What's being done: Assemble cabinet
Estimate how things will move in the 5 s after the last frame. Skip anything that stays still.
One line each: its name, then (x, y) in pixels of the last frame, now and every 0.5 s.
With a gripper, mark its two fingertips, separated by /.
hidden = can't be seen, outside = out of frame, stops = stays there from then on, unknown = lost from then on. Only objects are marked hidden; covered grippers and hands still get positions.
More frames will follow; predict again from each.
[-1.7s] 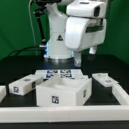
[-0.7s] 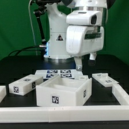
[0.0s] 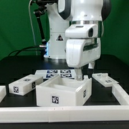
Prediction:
white cabinet body: (64, 91) (64, 91) (64, 91) (65, 91) (67, 90) (68, 89) (72, 91) (76, 92) (89, 93) (98, 94) (101, 94)
gripper: (81, 79)/(89, 74) (81, 83)/(90, 77) (80, 85)/(89, 79) (81, 89)/(89, 83) (85, 86)/(86, 86) (85, 86)/(86, 86) (84, 85)/(84, 85) (84, 85)/(84, 85) (93, 88)/(93, 88) (104, 89)/(103, 88) (103, 90)/(101, 86)

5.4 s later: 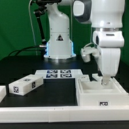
white cabinet door: (105, 80) (105, 80) (105, 80) (105, 80) (105, 80) (105, 80) (105, 80) (104, 80) (103, 79) (101, 73) (99, 70)
gripper: (105, 84)/(101, 76) (103, 73)/(99, 66) (105, 73)/(95, 67) (111, 74)/(99, 67) (114, 73)/(101, 67) (110, 79)/(99, 72) (110, 81)/(100, 74) (105, 79)/(103, 77) (105, 78)/(104, 78) (100, 71)/(99, 70) (99, 68)/(99, 67)

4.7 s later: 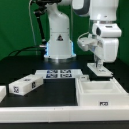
white cabinet door: (99, 70) (99, 71) (98, 71) (98, 72) (99, 73) (100, 74) (101, 77) (102, 77) (105, 81) (106, 84) (108, 86)
gripper: (99, 68)/(98, 67) (96, 68)/(96, 68) (95, 69)/(95, 68) (97, 71)/(97, 70) (97, 72)/(97, 71) (99, 72)/(98, 71) (101, 75)/(100, 74) (100, 76)/(100, 75) (103, 78)/(103, 78) (105, 82)/(104, 81) (107, 84)/(107, 84)

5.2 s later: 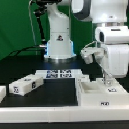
white cabinet door: (83, 80) (83, 80) (83, 80) (83, 80) (83, 80) (83, 80) (83, 80) (84, 80) (84, 80) (85, 74) (85, 72)
gripper: (108, 85)/(107, 85) (107, 84)/(103, 80) (99, 68)/(94, 63) (90, 67)/(88, 62) (89, 72)/(87, 67) (85, 78)/(84, 72) (84, 82)/(83, 75) (84, 81)/(84, 77) (84, 79)/(84, 78) (86, 72)/(86, 71) (86, 69)/(86, 69)

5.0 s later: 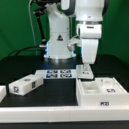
white cabinet door: (85, 72) (85, 72) (84, 74) (85, 74) (85, 73) (86, 73) (86, 74) (86, 74) (86, 74) (86, 74) (86, 75)
gripper: (86, 69)/(86, 69) (87, 69)/(87, 69) (85, 71)/(85, 71) (86, 72)/(86, 71) (87, 70)/(87, 69) (87, 71)/(87, 70) (87, 71)/(87, 70) stops

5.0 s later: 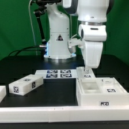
white cabinet door: (86, 75) (87, 77) (87, 79) (89, 84) (90, 87) (91, 88) stops
gripper: (87, 72)/(86, 71) (87, 73)/(87, 72) (88, 76)/(87, 76) (90, 81)/(90, 80) (92, 85)/(91, 84) (91, 85)/(90, 83) (92, 79)/(88, 72) (88, 64)/(89, 60) (86, 64)/(87, 60) (83, 64)/(90, 60) (79, 64)/(96, 62)

